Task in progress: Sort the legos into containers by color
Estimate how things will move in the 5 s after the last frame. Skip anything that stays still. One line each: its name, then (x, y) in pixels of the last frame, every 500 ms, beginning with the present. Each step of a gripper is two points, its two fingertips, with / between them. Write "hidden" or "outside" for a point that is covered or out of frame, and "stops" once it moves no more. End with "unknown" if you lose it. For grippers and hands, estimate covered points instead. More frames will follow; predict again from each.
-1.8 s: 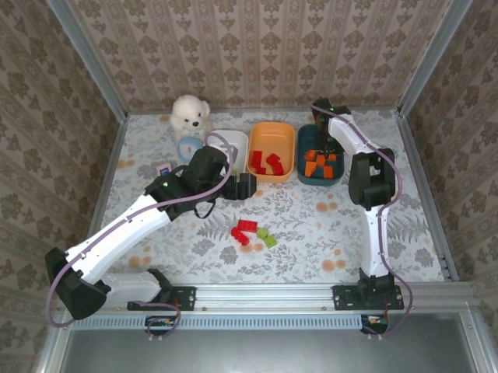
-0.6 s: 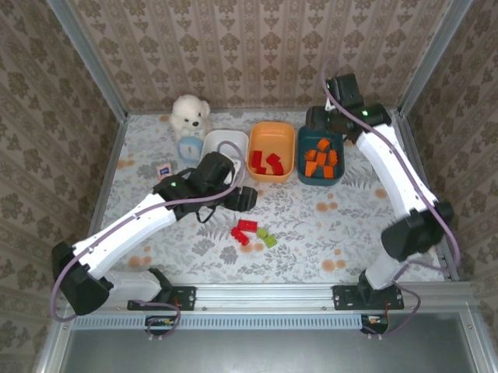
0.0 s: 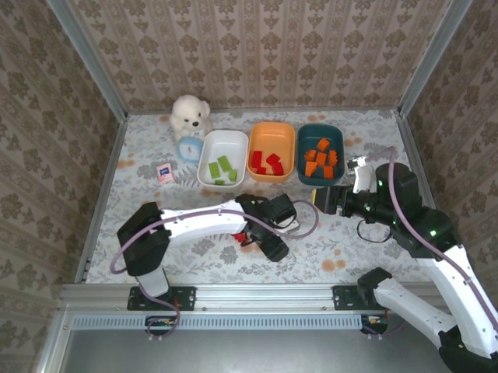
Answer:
robot's left gripper: (270, 240)/(280, 254) (264, 242)/(279, 255) (258, 238)/(275, 251) (267, 237)/(277, 246) (266, 229)/(273, 235) (233, 161)/(241, 162) (235, 149)/(242, 149) (233, 157)/(243, 156) (229, 153)/(243, 151) (196, 153)/(214, 145) (175, 211)/(189, 203)
robot's right gripper: (313, 192)/(328, 190) (314, 194)/(329, 193) (310, 193)/(325, 193) (310, 193)/(325, 193) (312, 189)/(327, 189) (296, 182)/(309, 181) (264, 187)/(277, 186) (262, 185)/(276, 184) (259, 188)/(274, 185) (241, 241)/(255, 229) (237, 246)/(248, 236)

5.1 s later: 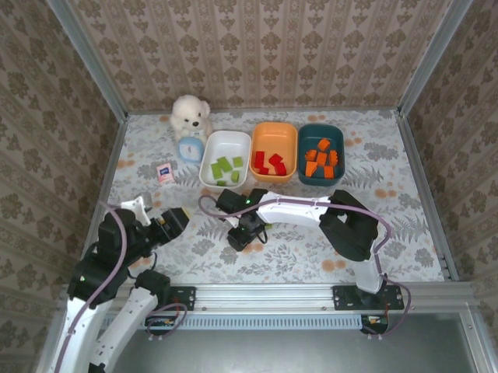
robot's left gripper: (172, 221)/(186, 213) (175, 225)/(189, 216) (205, 210)/(221, 205) (221, 195)/(238, 191) (223, 194)/(240, 191) (225, 195)/(241, 193) (242, 197)/(260, 201) (265, 211)/(280, 225) (264, 214)/(272, 234) (266, 218)/(270, 229) (266, 215)/(270, 222)
robot's right gripper: (237, 245)/(246, 236) (238, 238)/(242, 234) (260, 154)/(266, 153) (270, 143)/(275, 144) (269, 141)/(275, 142) (263, 140)/(274, 142) (282, 131)/(293, 133) (314, 189)/(326, 190) (315, 197)/(328, 198) (312, 198)/(324, 200) (311, 197)/(323, 199)

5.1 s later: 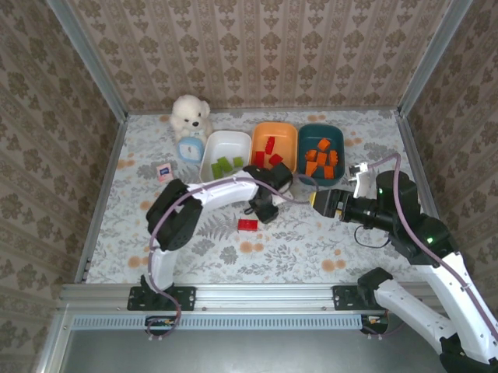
robot's left gripper: (264, 209)/(268, 215) (231, 147)/(238, 149) (223, 144)/(231, 145) (223, 148)/(232, 148) (223, 153)/(234, 154) (208, 122)/(230, 117) (186, 188)/(205, 179) (172, 209)/(190, 199) (176, 208)/(194, 198) (206, 197)/(223, 190) (209, 183)/(227, 177)
robot's right gripper: (311, 197)/(323, 198) (300, 192)/(313, 194) (268, 193)/(280, 194) (266, 192)/(279, 192) (266, 193)/(279, 193) (251, 219)/(267, 209) (243, 228)/(253, 212) (243, 230)/(250, 216) (247, 218)/(250, 213) (267, 138)/(273, 136) (276, 136)/(282, 136)

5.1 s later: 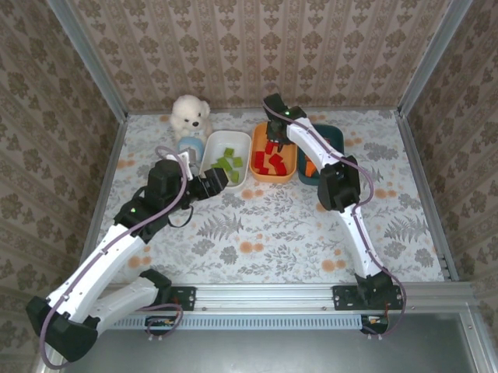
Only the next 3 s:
robot's left gripper: (207, 179)/(225, 173) (206, 176)/(224, 170) (203, 174)/(222, 167) (171, 172)/(196, 158) (135, 191)/(165, 181) (147, 184)/(175, 182) (147, 186)/(175, 184)
robot's right gripper: (277, 136)/(283, 137) (278, 143)/(284, 144) (273, 137)/(287, 140) (279, 108)/(310, 113) (355, 172)/(385, 183) (350, 177)/(378, 183) (341, 171)/(369, 175)

